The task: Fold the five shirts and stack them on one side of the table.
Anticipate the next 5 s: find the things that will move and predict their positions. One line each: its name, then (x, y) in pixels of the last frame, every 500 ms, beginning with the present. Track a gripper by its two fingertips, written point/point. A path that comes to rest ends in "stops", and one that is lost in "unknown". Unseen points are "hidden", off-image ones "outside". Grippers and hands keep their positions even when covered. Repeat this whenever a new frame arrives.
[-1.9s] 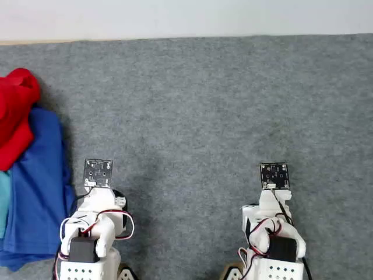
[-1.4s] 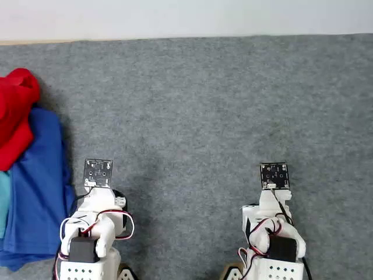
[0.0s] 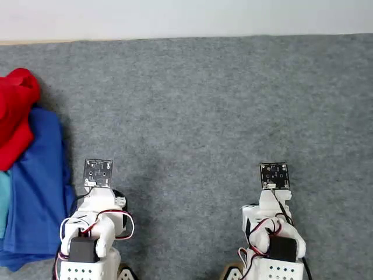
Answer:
left gripper: (107, 192)/(114, 191) (107, 192)/(114, 191) (101, 182)/(112, 180) (95, 171)/(111, 169) (85, 156)/(100, 155) (71, 139)/(84, 137) (30, 138)/(42, 135) outside outside outside outside
right gripper: (254, 205)/(261, 205) (254, 205)/(261, 205) (251, 190)/(259, 190) (248, 176)/(256, 175) (251, 162)/(259, 160) (257, 148)/(266, 146) (264, 141)/(272, 140) (266, 142)/(273, 141) (265, 150)/(272, 147) stops

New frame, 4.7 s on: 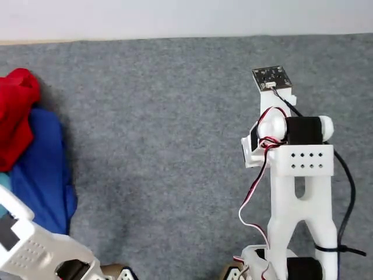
red T-shirt: (13, 116) (13, 116) (13, 113) (20, 101) (60, 110) (109, 125) (148, 138) (130, 159) (122, 166) (124, 164) (128, 160)
left gripper: outside outside outside (22, 96)/(27, 95) (48, 117)/(54, 117) (82, 144)/(87, 145) (103, 174)/(108, 177) (64, 203)/(68, 206) (57, 206)/(61, 209) (78, 192)/(83, 195) (115, 148)/(120, 149)

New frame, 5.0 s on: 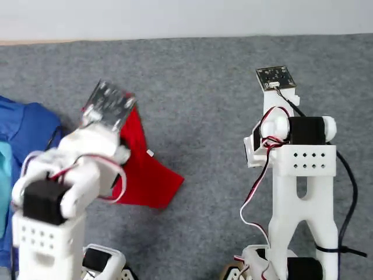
red T-shirt: (128, 160) (170, 132) (213, 105) (204, 109) (167, 134) (133, 146) (130, 155) (127, 159) stops
left gripper: (115, 148)/(120, 149) (172, 102)/(178, 103) (230, 57)/(235, 57) (203, 20)/(210, 21) (130, 6)/(140, 6) (55, 45)/(61, 45) (43, 122)/(48, 124) (36, 161)/(41, 162) (33, 171)/(39, 171) (35, 170)/(42, 170) (38, 170)/(44, 170)
right gripper: (267, 151)/(274, 149) (292, 157)/(299, 156) (316, 163)/(323, 163) (312, 171)/(319, 172) (309, 173)/(316, 174) (297, 172)/(304, 171) (260, 170)/(270, 165) (231, 168)/(245, 159) (212, 167)/(228, 155) (208, 173)/(219, 165) (203, 179)/(210, 175)

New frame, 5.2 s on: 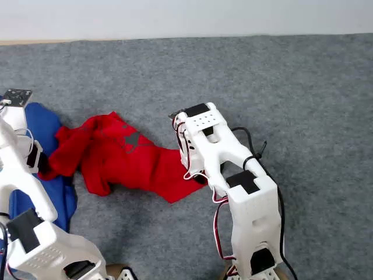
red T-shirt: (126, 159) (125, 159) (141, 154) (159, 152) (165, 152) (167, 152) (168, 152) (168, 152) (167, 153) (167, 153) (172, 150)
left gripper: (38, 170)/(45, 169) (37, 166)/(44, 165) (56, 144)/(64, 142) (77, 153)/(94, 154) (105, 168)/(124, 173) (135, 182)/(154, 192) (141, 184)/(159, 194) (143, 185)/(158, 194) (143, 186)/(152, 192) (142, 187)/(146, 190) (129, 164)/(135, 167)
right gripper: (201, 182)/(206, 179) (201, 176)/(206, 173) (230, 158)/(236, 155) (256, 145)/(261, 142) (259, 145)/(265, 142) (259, 148)/(264, 145) (259, 148)/(264, 146) (259, 148)/(264, 146) (259, 148)/(264, 146) (259, 148)/(264, 146) (266, 133)/(272, 131)

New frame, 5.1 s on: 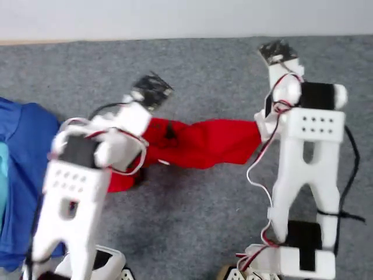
red T-shirt: (173, 149) (175, 144) (179, 145) (187, 169) (195, 192) (203, 195) (207, 167) (198, 163) (196, 159) (195, 147) (195, 134)
left gripper: (126, 159)/(132, 162) (61, 123)/(69, 123) (8, 99)/(18, 97) (7, 126)/(16, 124) (6, 152)/(14, 150) (15, 151)/(23, 149) (60, 123)/(69, 123) (77, 118)/(85, 118) (82, 103)/(90, 104) (96, 87)/(103, 88) (112, 71)/(118, 72)
right gripper: (268, 130)/(273, 128) (311, 113)/(318, 111) (346, 99)/(354, 98) outside outside outside (351, 102)/(358, 101) (301, 91)/(307, 90) (296, 84)/(302, 83) (293, 66)/(300, 65) (291, 47)/(297, 45)

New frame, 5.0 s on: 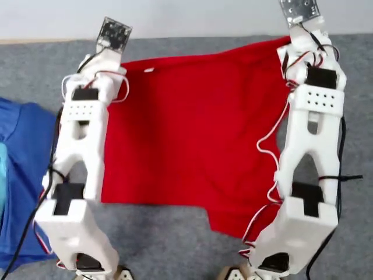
red T-shirt: (195, 134) (198, 144) (201, 154) (203, 164) (199, 170) stops
left gripper: (112, 71)/(118, 72) (114, 99)/(120, 100) (116, 127)/(122, 128) (117, 152)/(122, 155) (111, 167)/(116, 170) (111, 167)/(115, 170) (111, 167)/(115, 169) (111, 167)/(115, 169) (111, 166)/(115, 169) (111, 166)/(115, 169) (107, 167)/(118, 174)
right gripper: (291, 47)/(297, 45) (291, 71)/(296, 69) (291, 95)/(296, 92) (288, 127)/(294, 125) (277, 186)/(282, 183) (266, 202)/(271, 199) (250, 203)/(255, 200) (240, 202)/(245, 198) (223, 203)/(228, 199) (249, 205)/(256, 199) (266, 193)/(276, 185)

